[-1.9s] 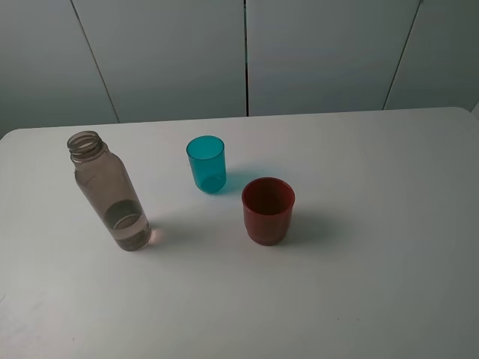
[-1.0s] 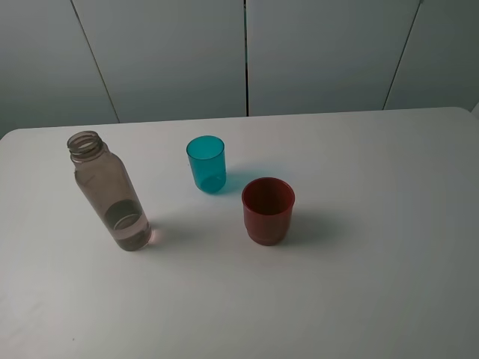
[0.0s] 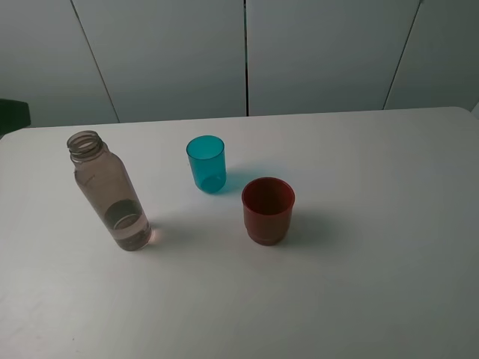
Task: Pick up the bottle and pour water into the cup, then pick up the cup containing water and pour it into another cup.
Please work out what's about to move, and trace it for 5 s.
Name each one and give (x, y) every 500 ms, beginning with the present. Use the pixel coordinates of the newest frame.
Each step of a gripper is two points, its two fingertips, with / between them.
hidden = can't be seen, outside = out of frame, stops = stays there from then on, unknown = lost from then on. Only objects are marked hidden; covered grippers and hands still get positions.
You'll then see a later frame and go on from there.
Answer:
smoky transparent bottle: (111, 192) (111, 192) (111, 192) (111, 192) (111, 192) (111, 192) (111, 192) (114, 189) (121, 186) (123, 185) (122, 171)
black robot gripper: (29, 112)/(0, 101) (92, 172)/(40, 154) (99, 182)/(45, 165) (110, 171)/(56, 155) (123, 174)/(71, 158) (131, 166)/(81, 152) (138, 170)/(88, 155) (149, 188)/(102, 173) (153, 184)/(108, 170) (153, 181)/(113, 169) (153, 170)/(116, 156)

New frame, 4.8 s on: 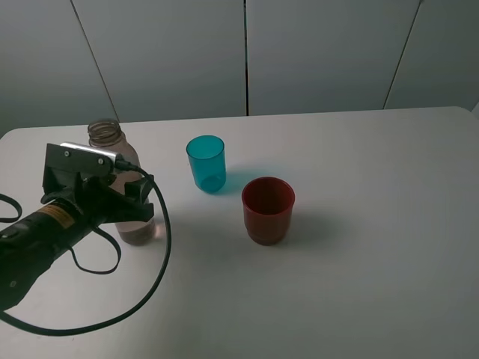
smoky transparent bottle: (122, 183) (123, 153) (123, 123) (126, 123) (131, 134) (141, 127) (149, 118) (151, 114) (151, 110) stops
black robot gripper: (153, 179)/(115, 168) (152, 156)/(118, 139) (152, 132)/(121, 110) (152, 136)/(128, 107) (152, 149)/(137, 112) (156, 144)/(148, 106) (162, 136)/(158, 97) (162, 133)/(162, 94) (160, 129)/(163, 91) (157, 129)/(165, 92) (156, 126)/(167, 91)

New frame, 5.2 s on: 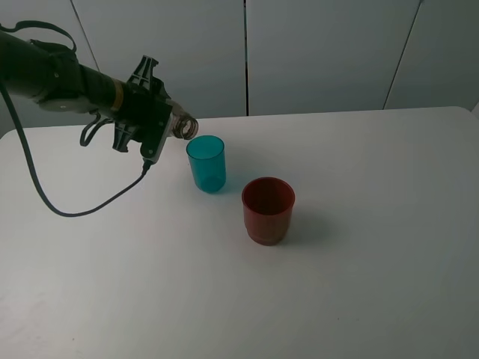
smoky transparent bottle: (152, 105) (155, 101) (158, 103) (159, 103) (159, 94) (157, 88) (156, 88) (159, 86) (162, 84) (165, 83) (168, 82)
black robot gripper: (156, 124)/(168, 90) (157, 120)/(172, 90) (159, 122)/(177, 94) (159, 123)/(180, 95) (159, 114)/(180, 86) (156, 108)/(179, 80) (154, 107)/(179, 81) (156, 105)/(183, 79) (158, 103)/(186, 78) (160, 101)/(190, 77) (162, 100)/(193, 76)

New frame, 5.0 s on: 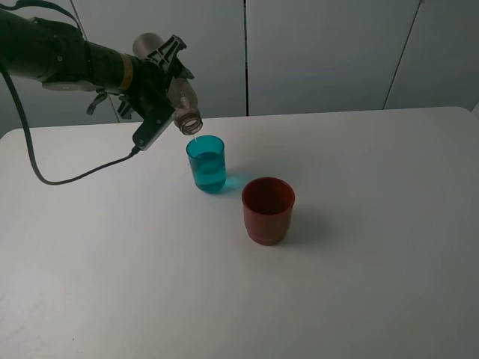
smoky transparent bottle: (168, 82) (169, 78) (169, 75) (164, 78) (127, 99) (106, 123) (106, 126) stops
black robot gripper: (162, 100)/(193, 76) (172, 96)/(185, 68) (183, 91)/(177, 59) (187, 91)/(162, 65) (153, 106)/(118, 93) (129, 123)/(96, 115) (130, 132)/(99, 123) (130, 127)/(100, 116) (114, 69)/(80, 57) (130, 36)/(92, 26) (174, 103)/(140, 91)

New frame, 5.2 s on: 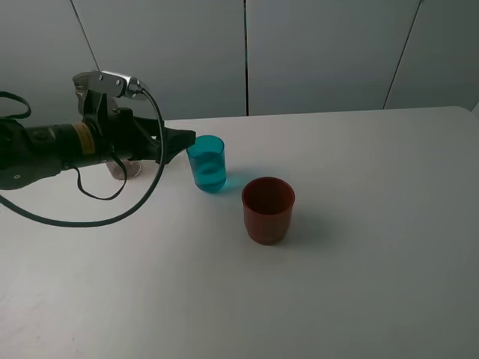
teal transparent cup: (207, 164) (207, 164) (207, 164) (207, 163) (208, 162) (208, 161) (207, 159) (206, 156) (206, 156) (207, 155) (210, 154)
black robot gripper: (195, 137)/(163, 124) (203, 175)/(175, 157) (205, 190)/(179, 168) (208, 179)/(182, 157) (217, 173)/(190, 151) (226, 172)/(199, 149) (229, 168)/(201, 146) (232, 156)/(206, 138) (231, 156)/(207, 138) (230, 156)/(209, 140) (234, 158)/(215, 138)

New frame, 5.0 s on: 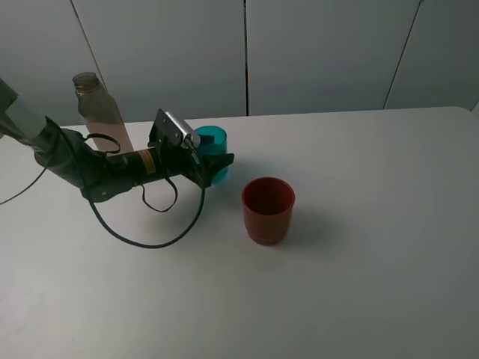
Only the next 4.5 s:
teal transparent cup: (210, 155) (220, 145) (233, 144) (246, 148) (246, 154) (247, 150) (248, 143) (248, 141) (249, 141) (252, 141)
black robot gripper: (234, 158)/(214, 139) (242, 162)/(228, 131) (251, 168)/(242, 129) (261, 176)/(255, 130) (258, 183)/(261, 138) (257, 178)/(265, 134) (255, 172)/(267, 125) (253, 169)/(269, 123) (251, 169)/(271, 123) (251, 169)/(276, 123)

